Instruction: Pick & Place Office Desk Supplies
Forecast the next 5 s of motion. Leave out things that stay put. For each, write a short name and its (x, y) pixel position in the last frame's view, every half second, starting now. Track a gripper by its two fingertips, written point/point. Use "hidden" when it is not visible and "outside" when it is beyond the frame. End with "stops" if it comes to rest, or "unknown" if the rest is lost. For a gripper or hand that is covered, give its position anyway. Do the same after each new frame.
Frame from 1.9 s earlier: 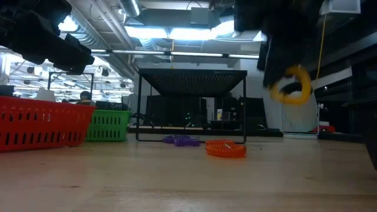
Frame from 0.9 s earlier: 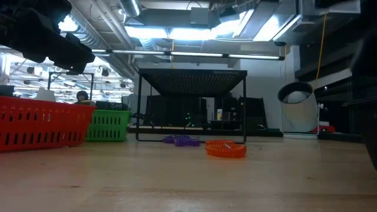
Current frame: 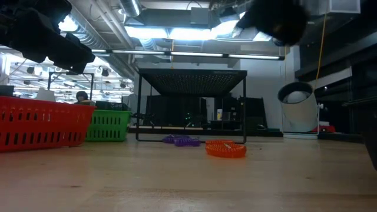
orange coil keychain: (226, 150) (226, 150) (226, 150) (232, 151) (205, 115) (227, 6) hidden hidden hidden hidden hidden
robot's right gripper: outside/(237, 32) (220, 116)/(228, 123) (227, 135)/(236, 137) (233, 159)/(244, 159) (208, 115)/(208, 115) outside outside outside outside/(295, 1) (221, 77)/(219, 77) (219, 133)/(215, 128)

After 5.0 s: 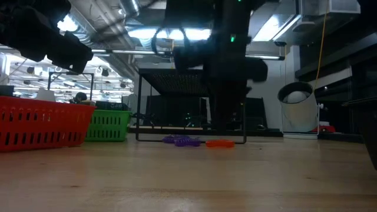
orange coil keychain: (220, 144) (213, 109) (206, 74) (199, 39) (300, 16) hidden hidden hidden hidden hidden hidden
robot's right gripper: (219, 133)/(215, 128) (227, 153)/(223, 147) (227, 149)/(227, 149) (209, 25)/(209, 26) outside outside outside (207, 26)/(213, 39) (179, 87)/(183, 90) (182, 136)/(185, 134) (182, 142)/(185, 139)

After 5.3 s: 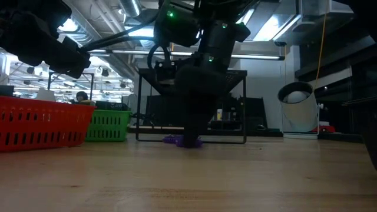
purple coil keychain: (189, 143) (190, 143) (174, 85) (224, 27) hidden hidden hidden hidden hidden hidden hidden
robot's right gripper: (186, 149)/(188, 148) (186, 148)/(186, 148) (165, 90)/(165, 90) outside outside outside outside outside (185, 7)/(192, 16) (175, 96)/(177, 94) (167, 117)/(168, 114)

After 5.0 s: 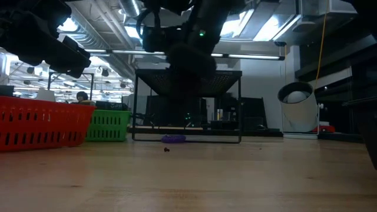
purple coil keychain: (173, 139) (173, 139) (173, 139) (173, 139) (173, 139) (170, 139) (167, 138) (215, 88) hidden hidden (374, 79)
robot's left gripper: (88, 66)/(77, 60) (88, 66)/(76, 60) (123, 63)/(114, 62) (168, 132)/(163, 139) (169, 137)/(165, 143) (170, 144)/(166, 149) (166, 146)/(165, 146) (197, 83)/(197, 83) outside outside outside
robot's right gripper: (167, 117)/(168, 114) (164, 125)/(168, 122) (153, 6)/(167, 20) outside outside outside outside outside outside outside outside

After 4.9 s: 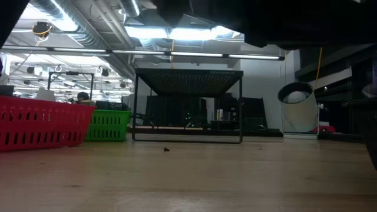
black plastic basket: (366, 128) (366, 128) (366, 128) (366, 128) (366, 128) (366, 128) (343, 110) (285, 66) (227, 21) (201, 43) (190, 69)
robot's left gripper: outside outside outside (119, 24)/(106, 18) (116, 34)/(102, 28) (115, 38)/(100, 32) (113, 36)/(98, 31) (99, 28)/(78, 21) (96, 22)/(73, 14) (96, 21)/(73, 12) (92, 22)/(68, 12)
robot's right gripper: outside outside outside outside outside outside outside (306, 31)/(306, 32) (238, 14)/(239, 14) (218, 50)/(219, 50) (206, 74)/(207, 74)

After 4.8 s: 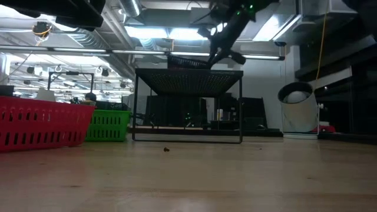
black plastic basket: (190, 67) (191, 72) (189, 76) (187, 79) stops
red plastic basket: (42, 123) (42, 123) (42, 123) (42, 123) (42, 123) (42, 123) (42, 123) (43, 122) (46, 50) (97, 19) (131, 20)
robot's left gripper: (93, 20)/(68, 10) (92, 22)/(67, 12) (89, 21)/(63, 11) (86, 20)/(58, 9) (110, 36)/(96, 34) (16, 59)/outside outside outside outside (50, 8)/(50, 9) (122, 7)/(122, 7)
robot's right gripper: (206, 67)/(207, 68) (209, 75)/(209, 75) (208, 74)/(208, 75) (205, 73)/(209, 76) (210, 55)/(214, 58) (200, 20)/(204, 24) (197, 14)/(201, 19) (197, 13)/(200, 18) (196, 11)/(200, 17) stops

